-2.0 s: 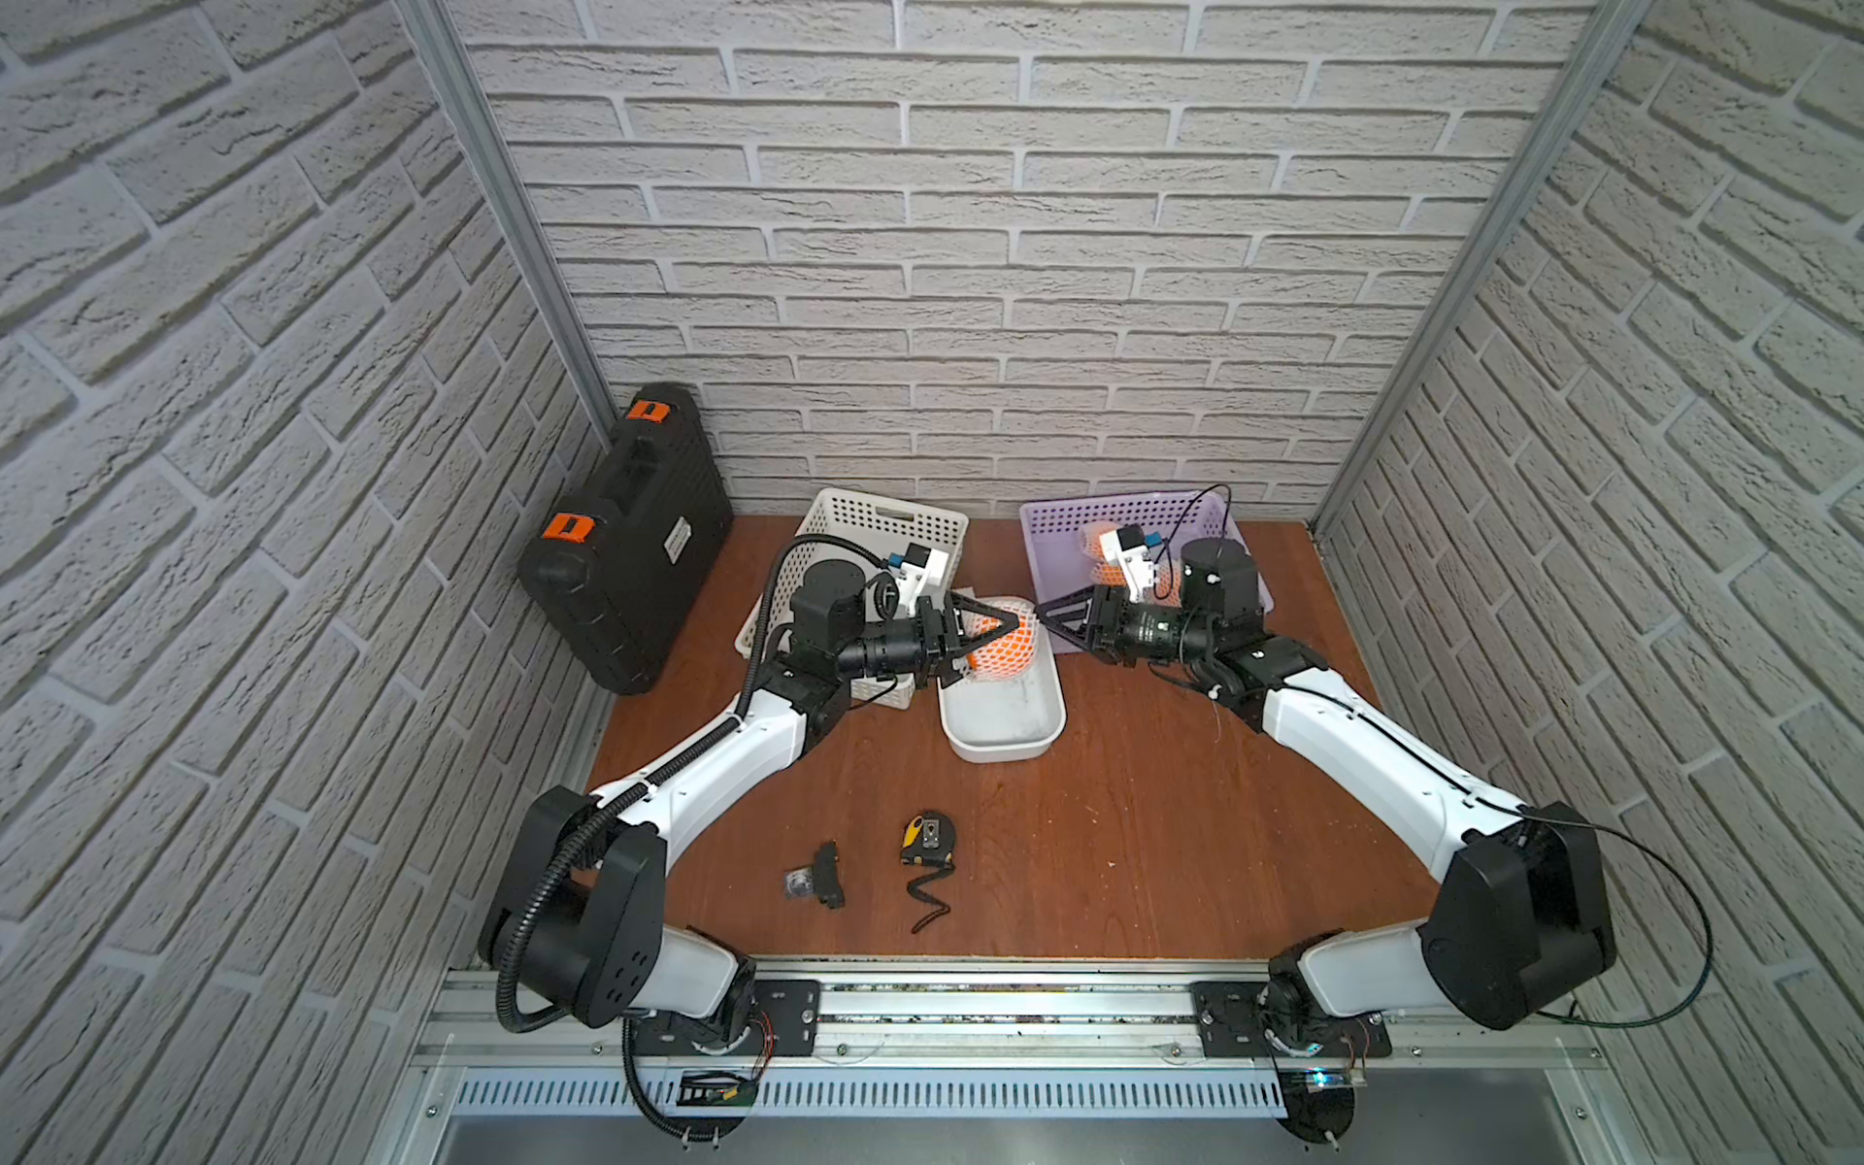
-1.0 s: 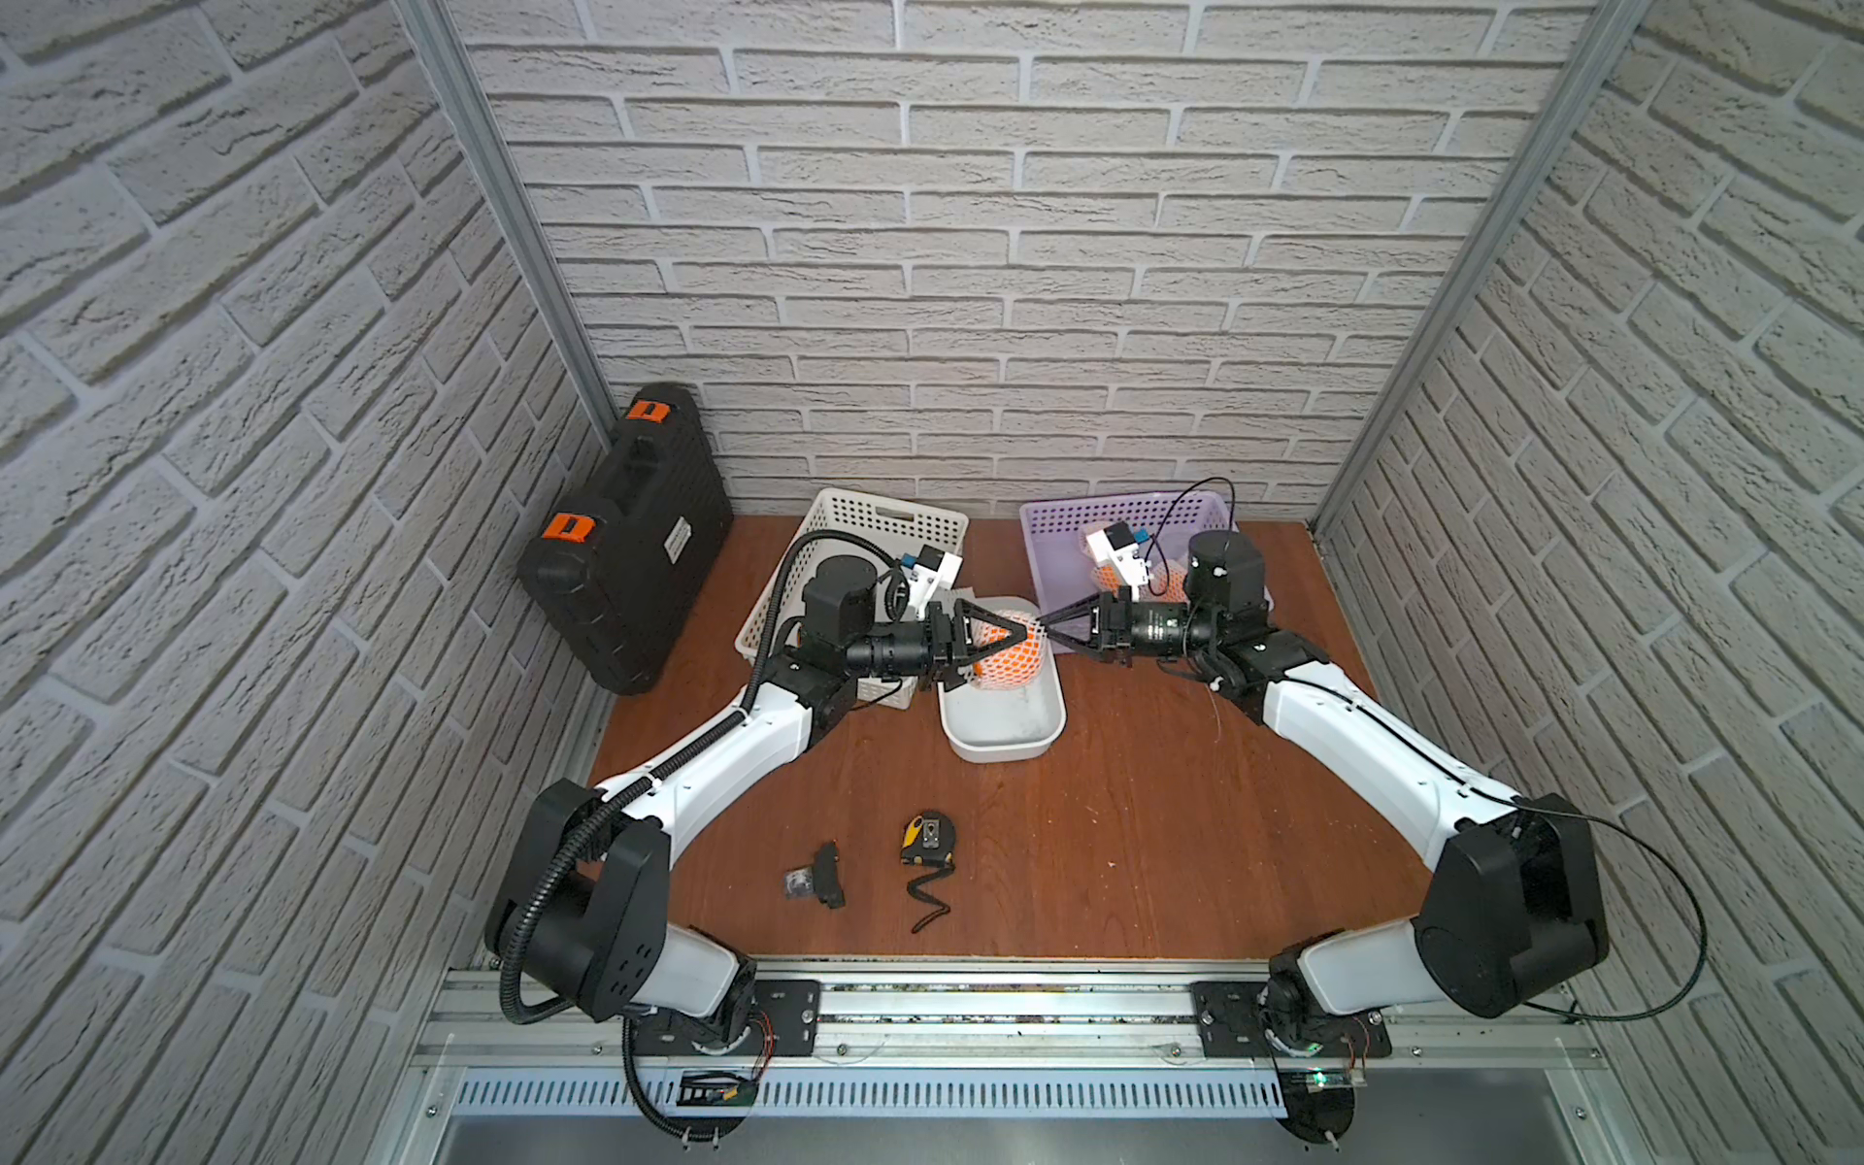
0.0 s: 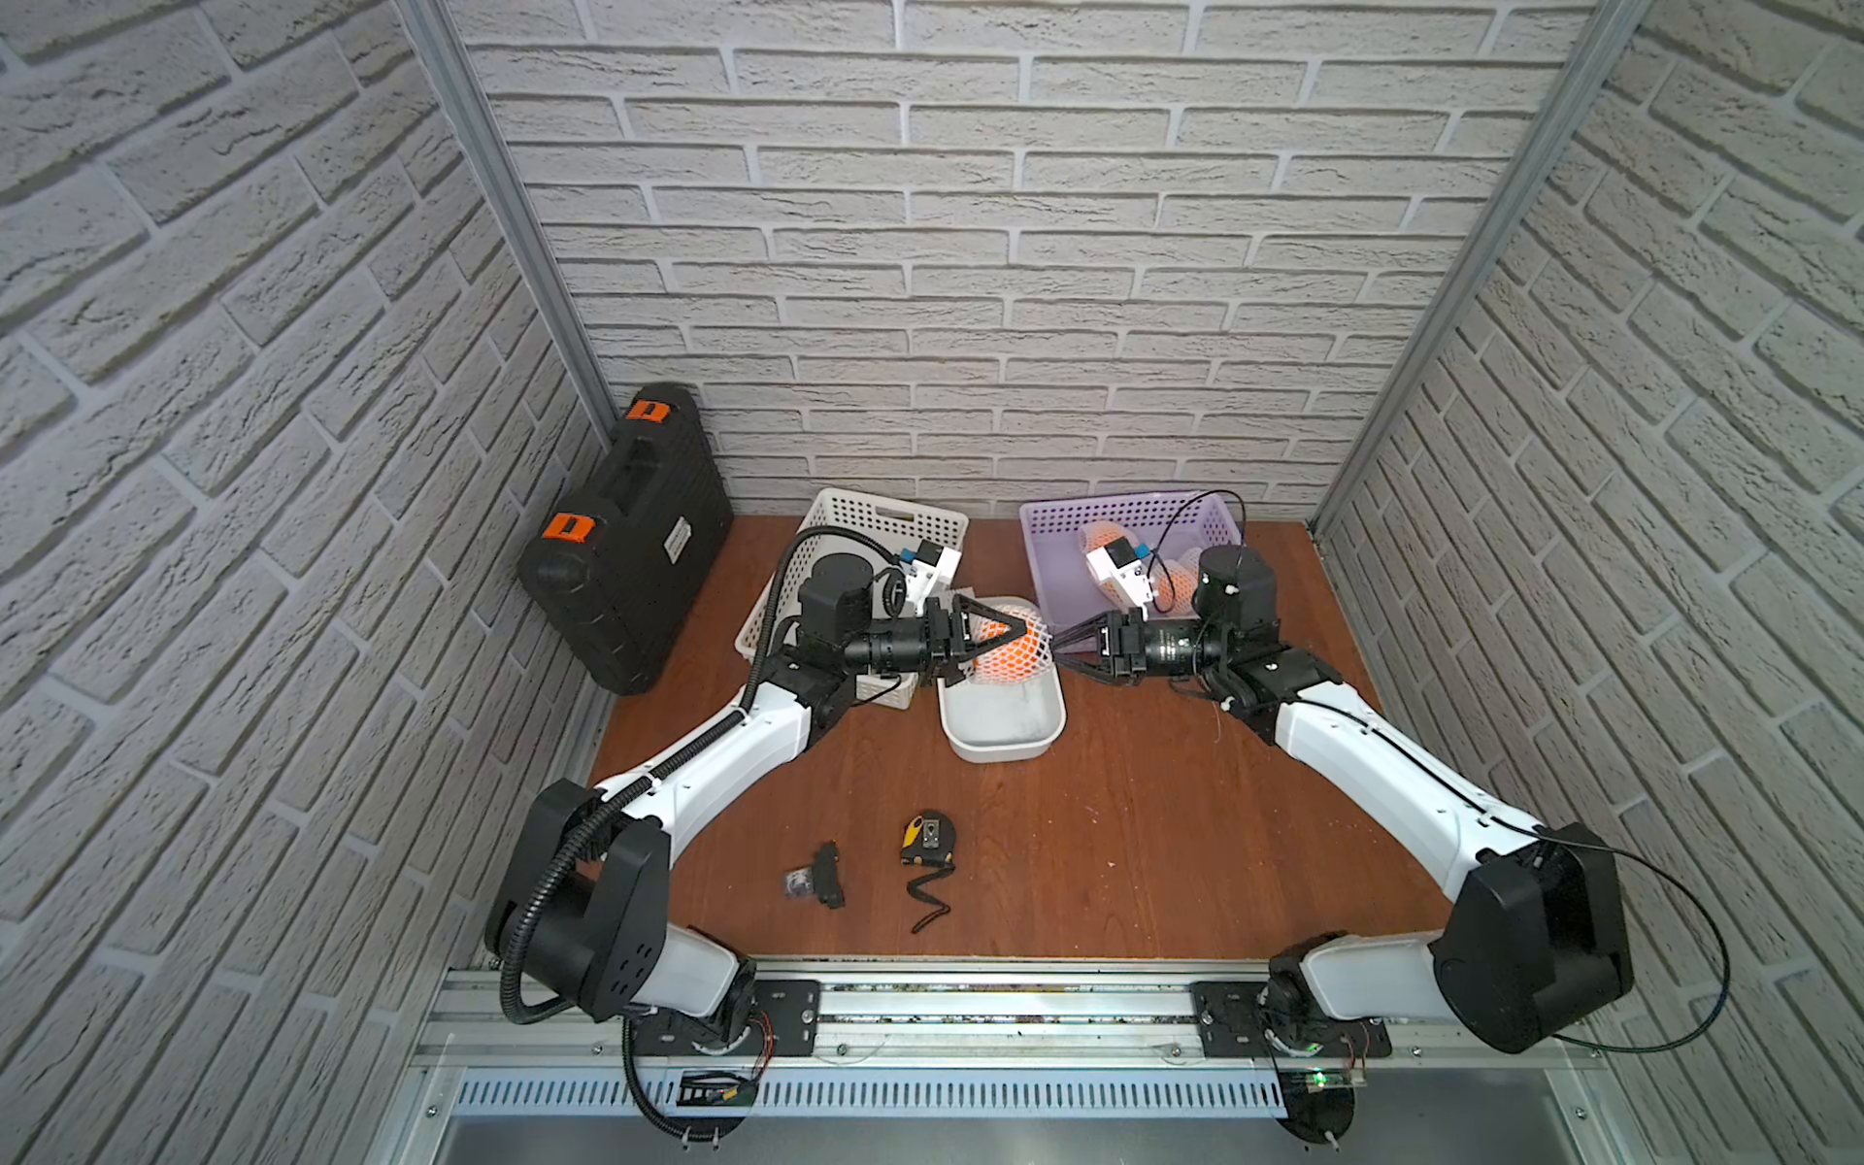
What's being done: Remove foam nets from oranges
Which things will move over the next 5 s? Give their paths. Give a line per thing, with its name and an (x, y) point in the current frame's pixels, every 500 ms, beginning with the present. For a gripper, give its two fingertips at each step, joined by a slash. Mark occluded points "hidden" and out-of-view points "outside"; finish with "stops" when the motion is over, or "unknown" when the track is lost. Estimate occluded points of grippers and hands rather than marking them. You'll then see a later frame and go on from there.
robot's right gripper: (1039, 651)/(1040, 655) (1033, 651)/(1034, 658) (1028, 654)/(1032, 660) (1042, 636)/(1044, 647) (1067, 605)/(1070, 622) (1073, 604)/(1078, 611) (1059, 632)/(1059, 633) (1055, 643)/(1056, 646) stops

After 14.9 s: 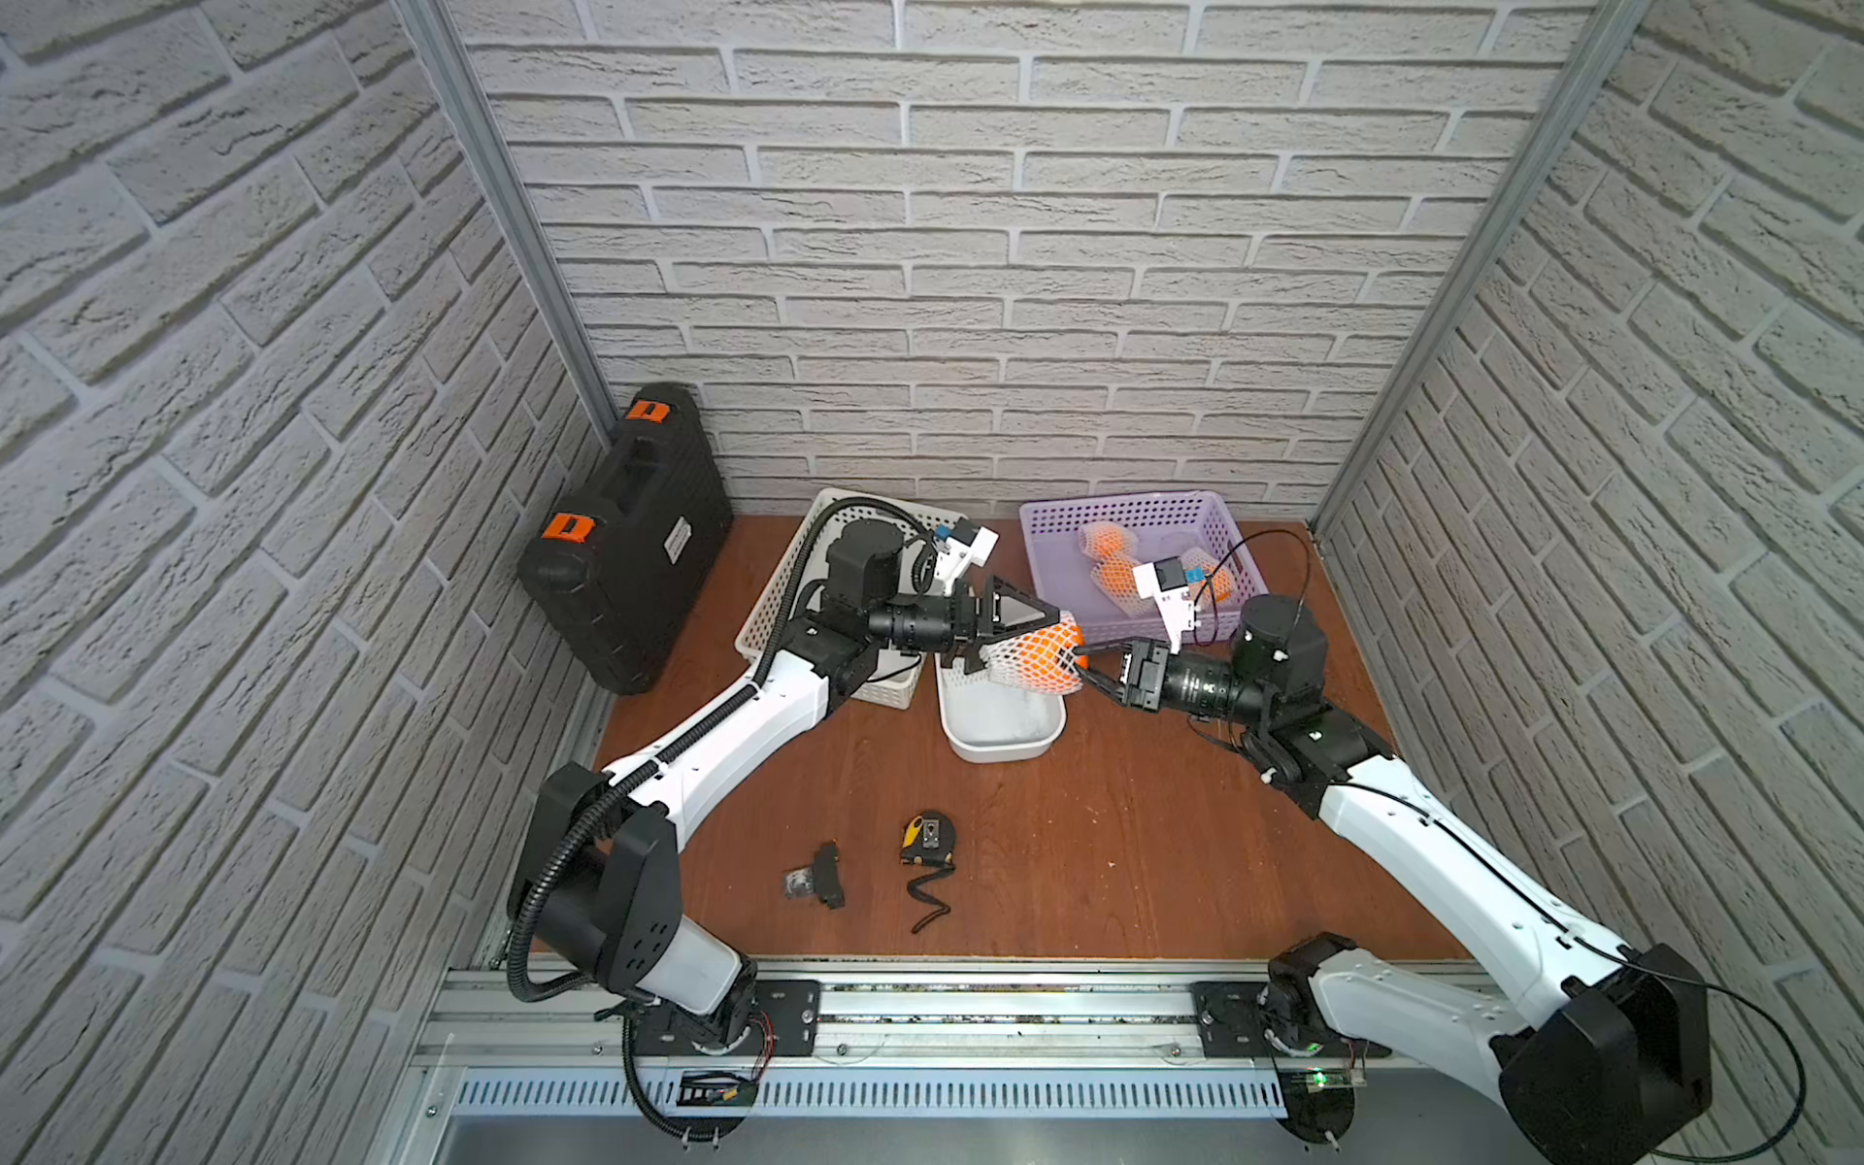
orange: (1051, 655) (1066, 649) (1085, 656) (1096, 661) (1071, 662) (1045, 663) (993, 656) (911, 629) (884, 641) stops
white foam net: (1031, 655) (1046, 649) hidden hidden hidden hidden (964, 635) stops
robot's left gripper: (1032, 645)/(1056, 618) (1029, 645)/(1035, 639) (988, 626)/(994, 621) (996, 644)/(1007, 640) (976, 672)/(1027, 660) (958, 662)/(1025, 656) (788, 635)/(860, 610) (753, 663)/(823, 629) (748, 663)/(817, 626) (761, 666)/(827, 629) (780, 667)/(843, 631)
robot's right gripper: (1059, 658)/(1068, 657) (1071, 653)/(1084, 655) (1087, 659)/(1105, 661) (1103, 665)/(1126, 666) (1103, 672)/(1127, 672) (1102, 672)/(1127, 672) (986, 655)/(1010, 654) (892, 623)/(917, 626) (879, 611)/(912, 611) (1030, 524)/(1074, 532) (1093, 550)/(1143, 543)

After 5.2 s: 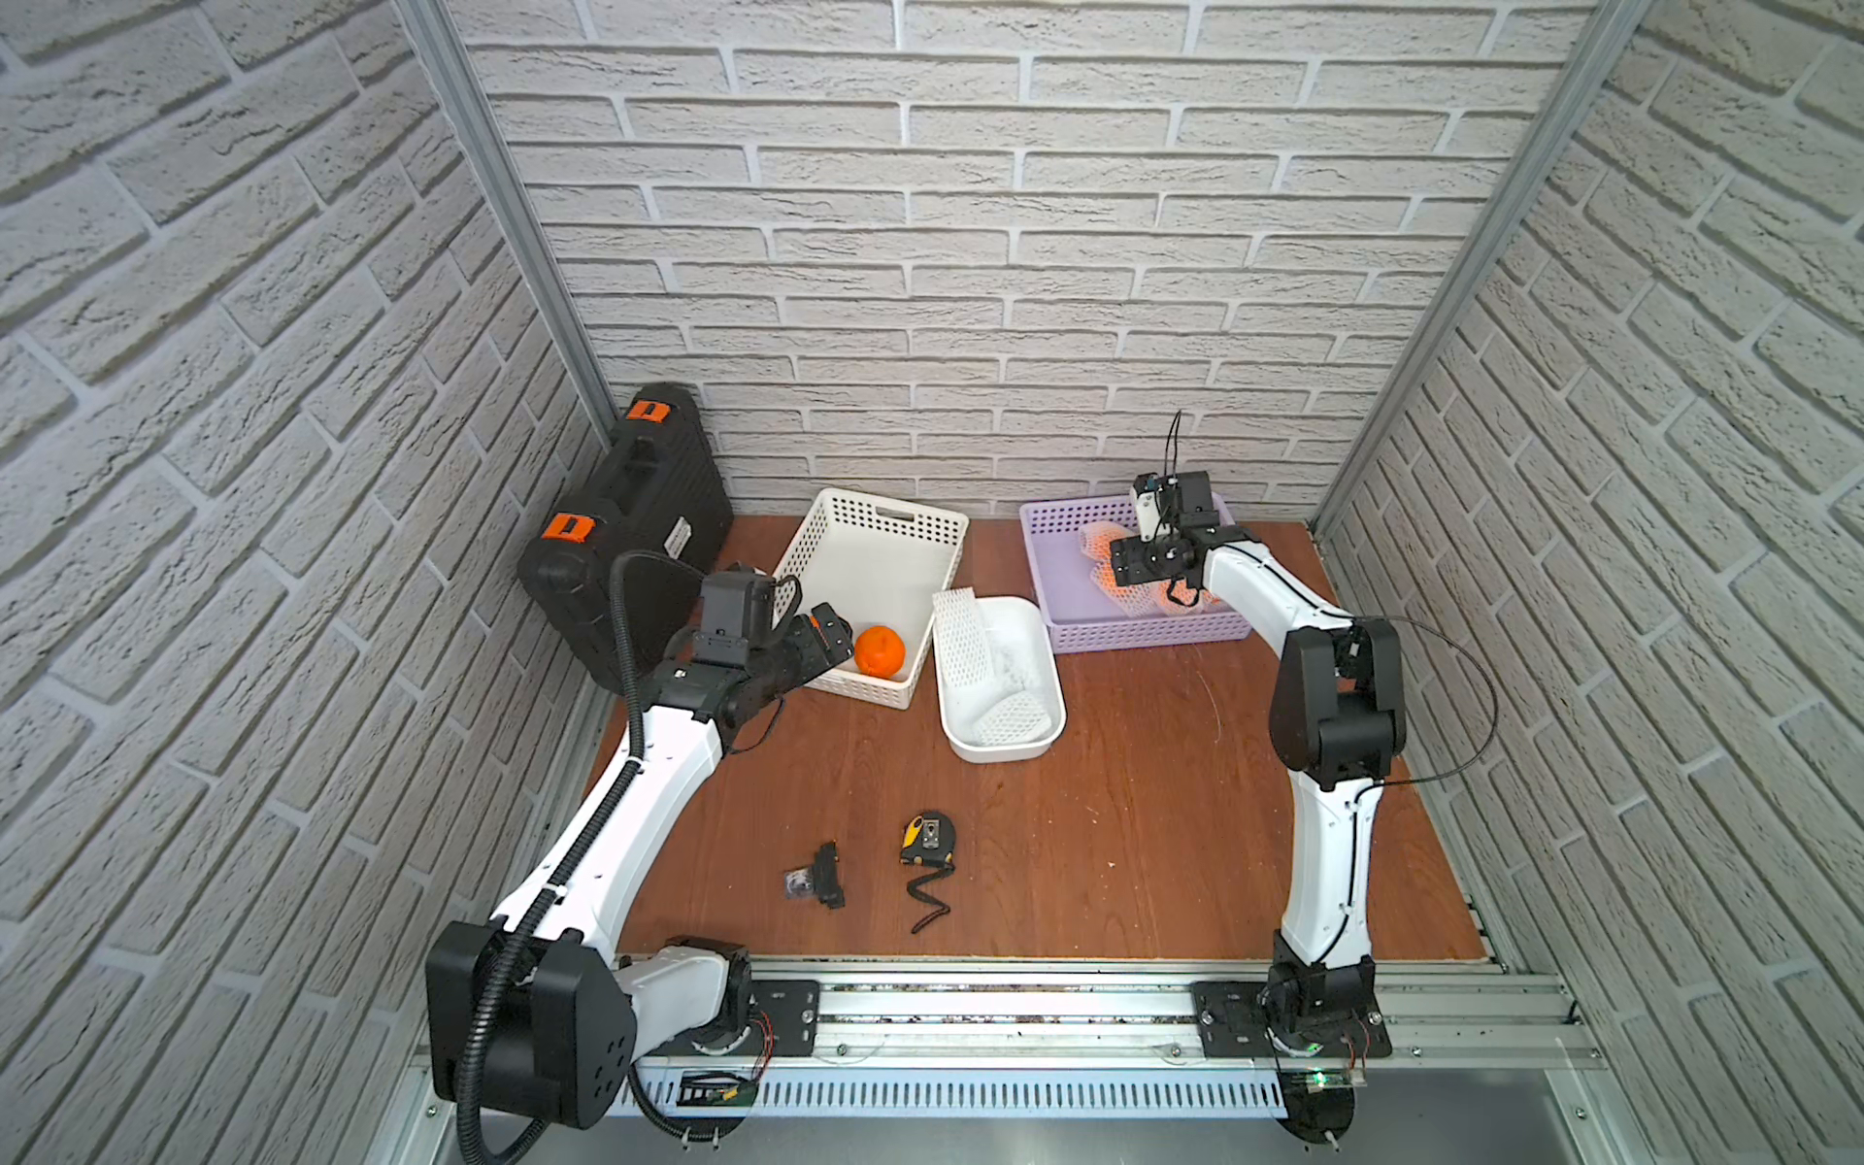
orange: (1121, 577) (1121, 577) (1121, 577) (1121, 577) (1122, 569) (1122, 540) (1102, 555) (1036, 604) (1014, 620) (1003, 630) (1000, 636)
white foam net: (1124, 582) (1124, 582) (1124, 582) (1124, 582) (1125, 576) (1125, 552) (1102, 567) (1036, 616) (1016, 631) (1006, 641) (1003, 647)
robot's left gripper: (786, 665)/(847, 629) (791, 664)/(849, 626) (792, 665)/(849, 626) (794, 666)/(850, 627) (795, 665)/(850, 625) (832, 654)/(881, 618) (942, 651)/(981, 618) (983, 628)/(1006, 586) (988, 637)/(1009, 592) (998, 637)/(1011, 606) (996, 637)/(1007, 611)
robot's right gripper: (1112, 562)/(1161, 553) (1100, 573)/(1144, 560) (1095, 582)/(1135, 569) (1099, 582)/(1132, 571) (1098, 580)/(1131, 573) (1109, 525)/(1145, 524) (1080, 554)/(1111, 551) (1018, 606)/(1048, 592) (991, 628)/(1020, 612) (983, 638)/(1012, 622) (981, 641)/(1012, 627)

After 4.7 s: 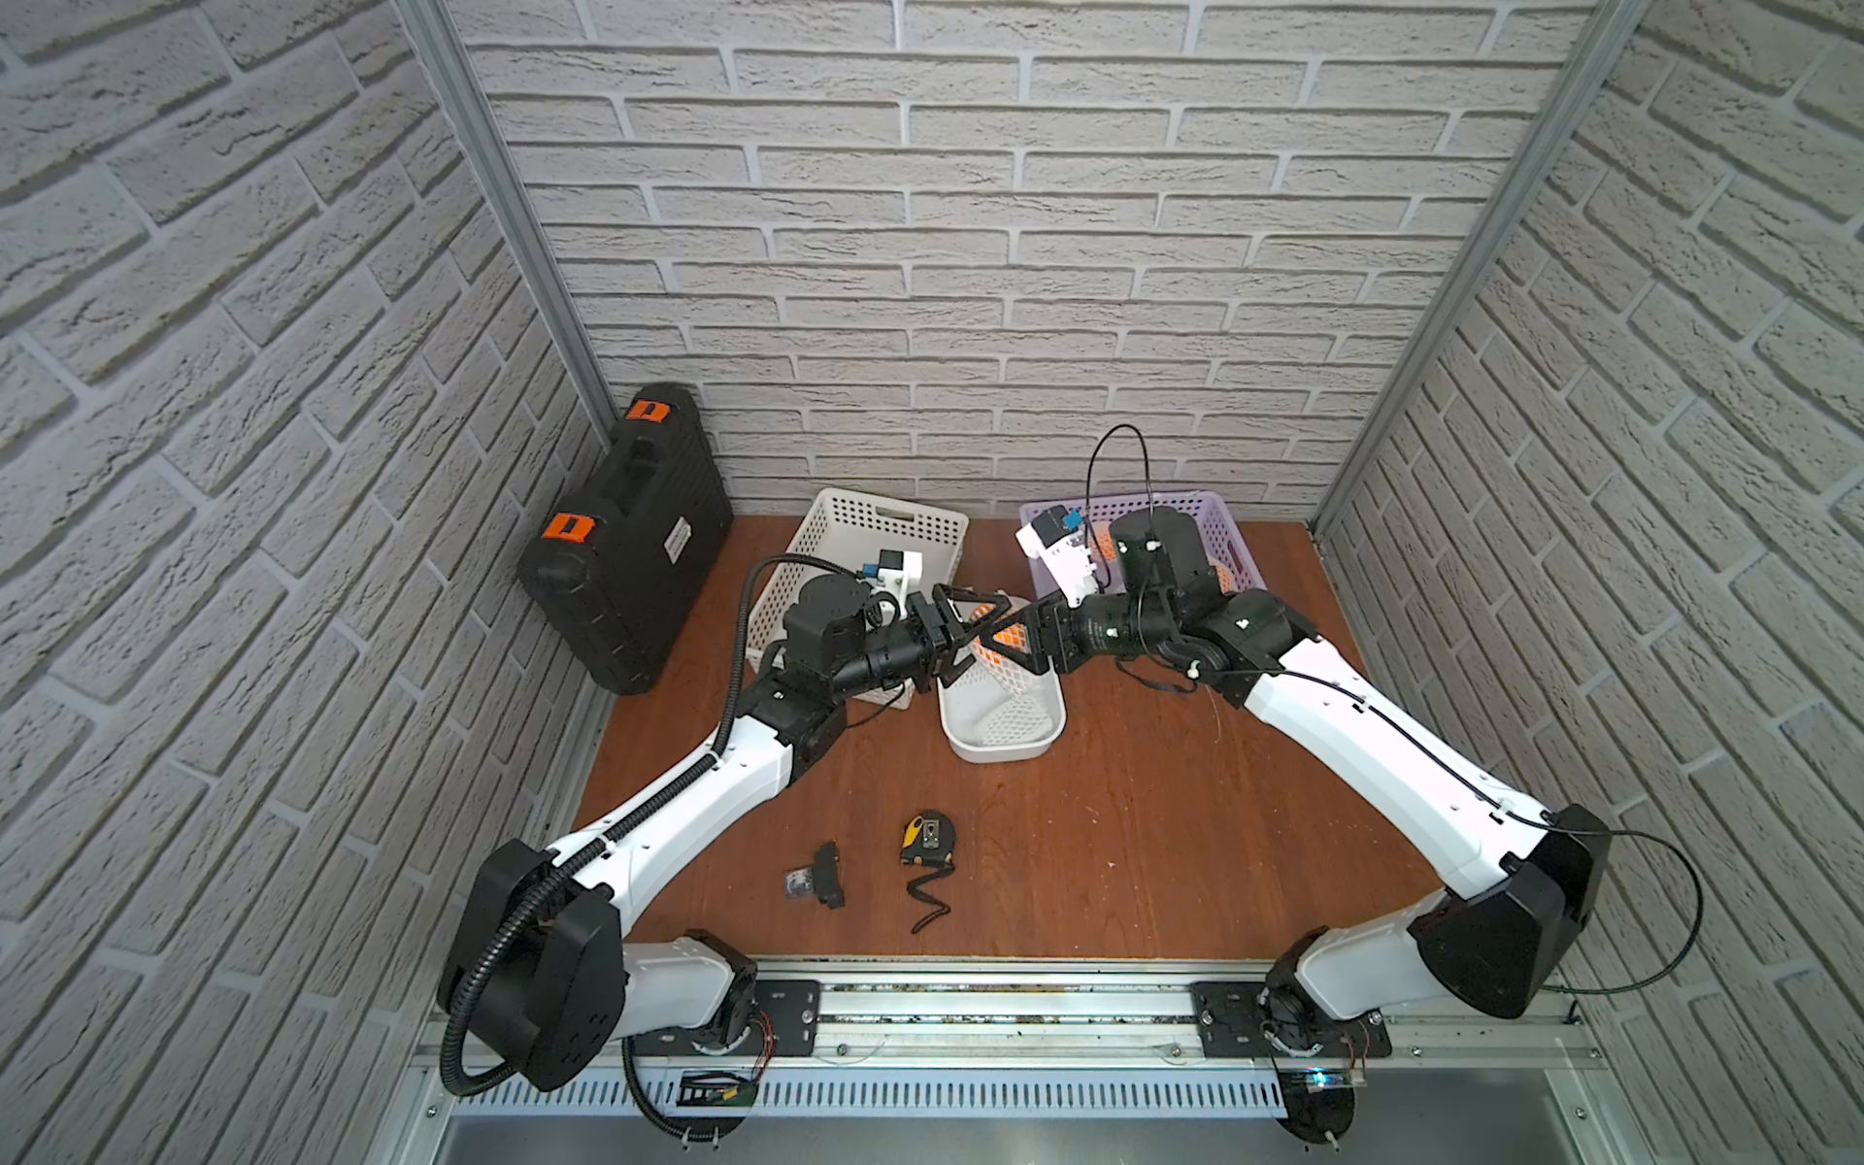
orange: (1002, 632) (999, 638) (996, 644) (996, 644) (996, 641) (989, 640) (981, 639) (973, 638) stops
robot's left gripper: (996, 637)/(1010, 605) (995, 641)/(1003, 621) (991, 648)/(1003, 616) (993, 648)/(1002, 618) (997, 660)/(1011, 612) (998, 651)/(1005, 618) (989, 656)/(990, 626) (974, 647)/(970, 617) stops
robot's right gripper: (983, 638)/(1013, 622) (982, 649)/(1013, 634) (978, 647)/(1010, 636) (977, 646)/(1009, 637) (979, 643)/(1012, 638) (980, 643)/(1014, 638) (974, 647)/(1009, 646) (953, 642)/(993, 649) (953, 635)/(995, 646) (956, 606)/(996, 620) (1013, 622)/(1048, 627)

